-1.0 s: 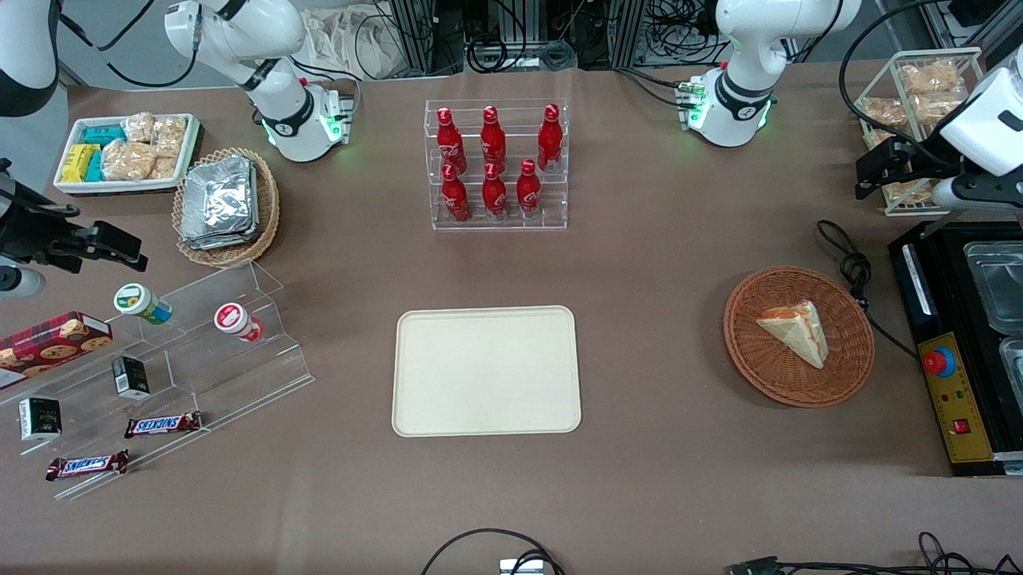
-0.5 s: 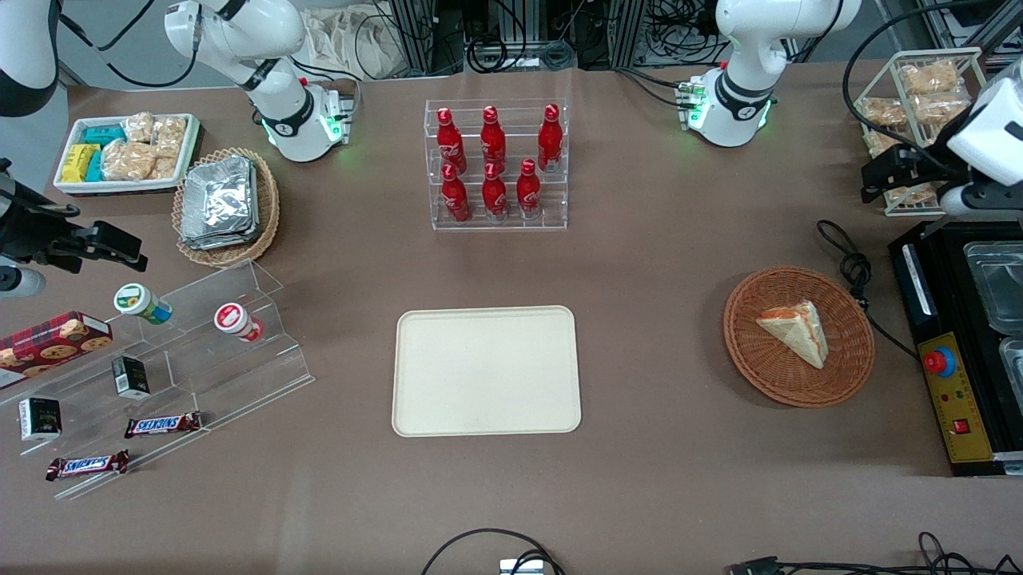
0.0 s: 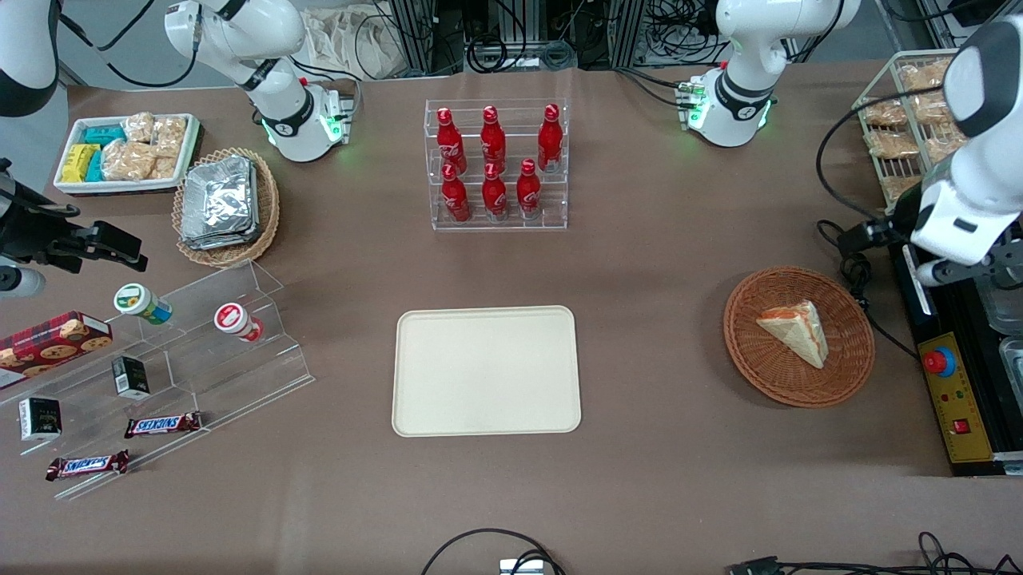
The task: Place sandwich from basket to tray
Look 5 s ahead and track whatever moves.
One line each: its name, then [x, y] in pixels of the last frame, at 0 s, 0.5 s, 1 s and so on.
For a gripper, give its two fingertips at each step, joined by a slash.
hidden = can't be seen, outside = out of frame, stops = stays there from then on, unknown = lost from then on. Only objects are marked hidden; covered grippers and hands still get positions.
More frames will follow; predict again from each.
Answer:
triangular sandwich: [796, 332] [796, 332] [796, 332] [796, 332] [796, 332] [796, 334] [787, 319] [734, 316] [665, 325] [603, 340] [565, 350]
gripper: [845, 250]/[901, 235] [825, 295]/[864, 269] [805, 324]/[836, 295] [792, 339]/[819, 310] [781, 342]/[805, 313] [785, 335]/[795, 324] [779, 306]/[793, 296] [723, 298]/[741, 292] [658, 302]/[676, 299] [592, 311]/[611, 311] [553, 328]/[571, 329]

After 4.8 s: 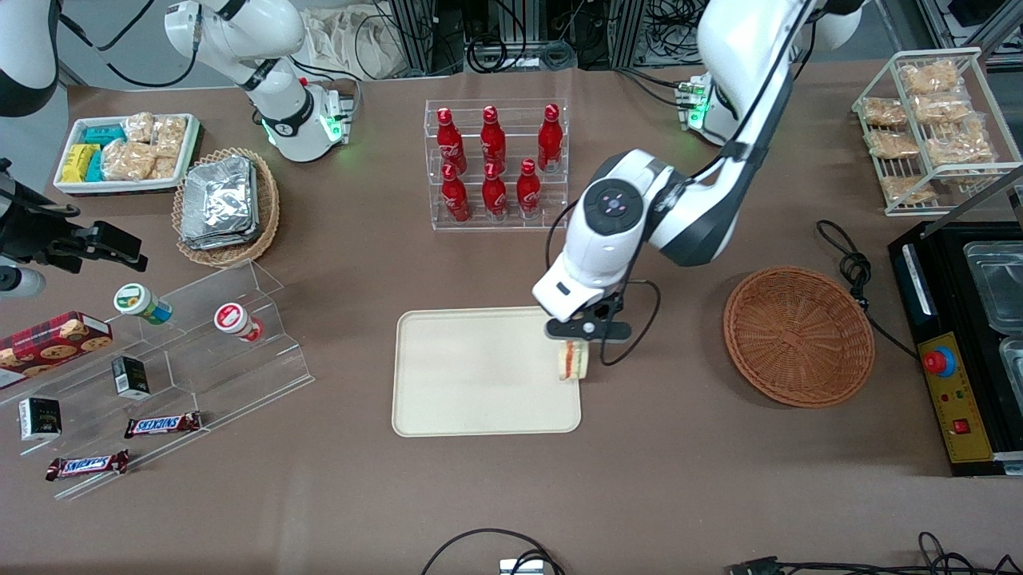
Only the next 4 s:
triangular sandwich: [572, 348] [556, 352] [542, 356] stops
gripper: [565, 320]/[583, 321] [542, 339]/[559, 340] [532, 338]/[549, 339] [528, 338]/[555, 340] [515, 345]/[560, 343] [556, 356]/[605, 343] [636, 355]/[689, 336] [733, 348]/[791, 329] [787, 334]/[849, 319]

